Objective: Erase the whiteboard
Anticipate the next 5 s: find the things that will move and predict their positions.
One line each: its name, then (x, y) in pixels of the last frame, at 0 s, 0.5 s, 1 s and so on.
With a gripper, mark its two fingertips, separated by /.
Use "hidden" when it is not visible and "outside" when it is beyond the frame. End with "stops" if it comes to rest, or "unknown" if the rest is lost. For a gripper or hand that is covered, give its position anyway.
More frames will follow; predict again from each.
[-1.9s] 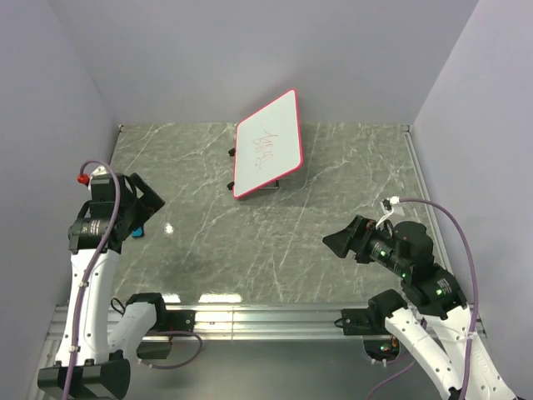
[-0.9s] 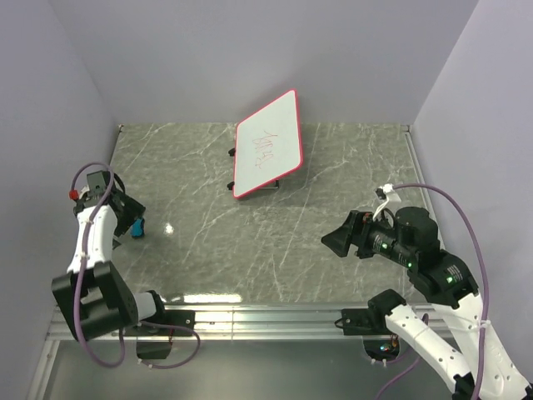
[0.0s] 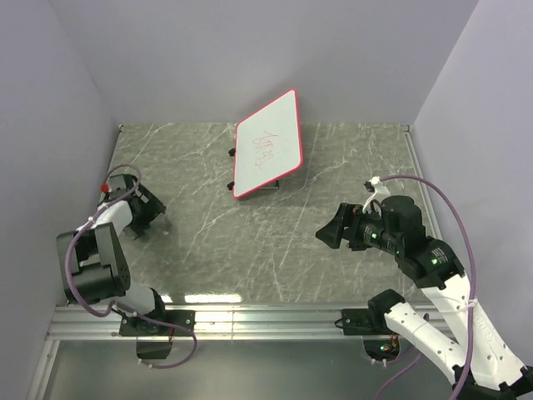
blue eraser: hidden (145, 210) (146, 209) (146, 208) (163, 188) (209, 142) (266, 137) (273, 140) (269, 152) (263, 159) (267, 154)
robot's left gripper: (143, 232)/(162, 213) (144, 216)/(164, 198) (137, 225)/(155, 206) (141, 214)/(151, 202) (148, 205)/(149, 204) (205, 143)/(206, 142) (267, 138)/(268, 138) (273, 143)/(275, 143) (277, 152)/(278, 152) (242, 180)/(244, 179) (270, 156)/(271, 155)
robot's right gripper: (317, 233)/(339, 233) (318, 236)/(340, 237) (318, 234)/(340, 236) (316, 234)/(340, 236) (312, 213)/(336, 215) (286, 139)/(308, 144) (285, 136)/(306, 143) (282, 154)/(293, 157) (285, 155)/(285, 155) stops

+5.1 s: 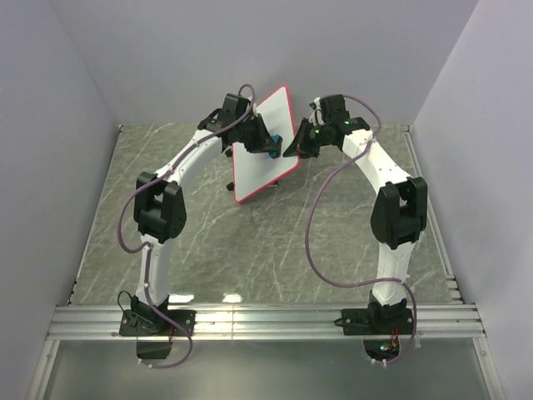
blue eraser: (276, 147) (238, 164) (269, 144) (243, 150) (251, 146) (272, 139) (239, 145) (272, 135) (259, 136) (233, 136) (222, 134)
red-framed whiteboard: (264, 145) (264, 145) (265, 146) (265, 149) (265, 150) (264, 149) (265, 150) (263, 149) (262, 151) (259, 154) (252, 151)
robot's left gripper: (275, 149)/(276, 149) (240, 168)/(241, 167) (268, 148)/(269, 147) (248, 148)/(249, 148) (252, 151)/(253, 150) (275, 142)/(275, 142) (239, 149)/(240, 148) (271, 137)/(273, 137) (262, 135)/(263, 135) (235, 141)/(236, 141) (227, 120)/(229, 119)
robot's right gripper: (285, 156)/(285, 156) (285, 156)/(285, 156) (286, 158)/(286, 158) (286, 160)/(286, 160) (286, 163)/(286, 163) (286, 163)/(286, 163) (285, 166)/(285, 166) (284, 165)/(284, 165) (285, 167)/(285, 167) (283, 173)/(283, 173) (271, 163)/(271, 163)

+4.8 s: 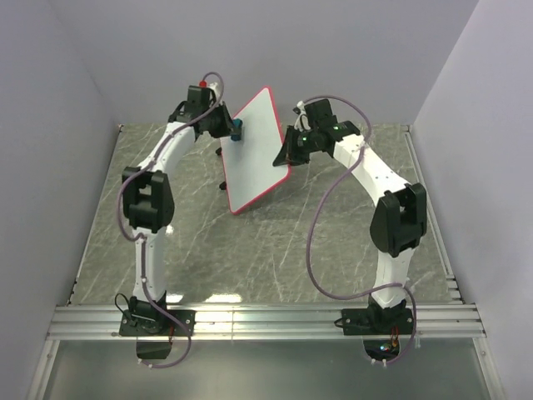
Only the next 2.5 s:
blue eraser: (236, 130) (191, 143) (165, 173) (148, 197) (142, 204) (142, 204)
robot's left gripper: (236, 132)/(238, 132) (192, 139)/(194, 139) (162, 172)/(163, 171) (142, 200)/(165, 185) (135, 161)/(160, 143) (135, 174)/(160, 153)
robot's right gripper: (275, 166)/(275, 166) (262, 180)/(276, 183) (261, 162)/(283, 166) (292, 193)/(315, 194) (306, 241)/(326, 240) (308, 260)/(325, 258)

